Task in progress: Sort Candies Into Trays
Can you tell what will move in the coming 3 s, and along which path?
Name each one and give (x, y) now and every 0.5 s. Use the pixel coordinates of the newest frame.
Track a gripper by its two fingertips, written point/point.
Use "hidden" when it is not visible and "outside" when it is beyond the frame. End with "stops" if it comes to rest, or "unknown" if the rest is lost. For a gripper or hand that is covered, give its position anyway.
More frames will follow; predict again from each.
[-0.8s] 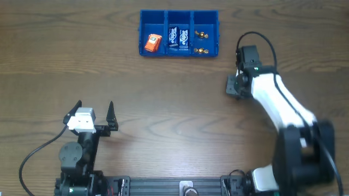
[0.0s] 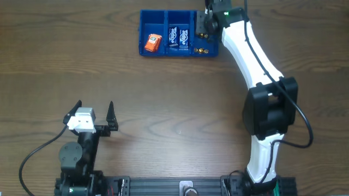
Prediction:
right gripper: (206, 32)/(210, 32) (203, 32)/(212, 32) (237, 44)/(264, 38) (239, 81)/(270, 77) (234, 100)/(265, 97) stops

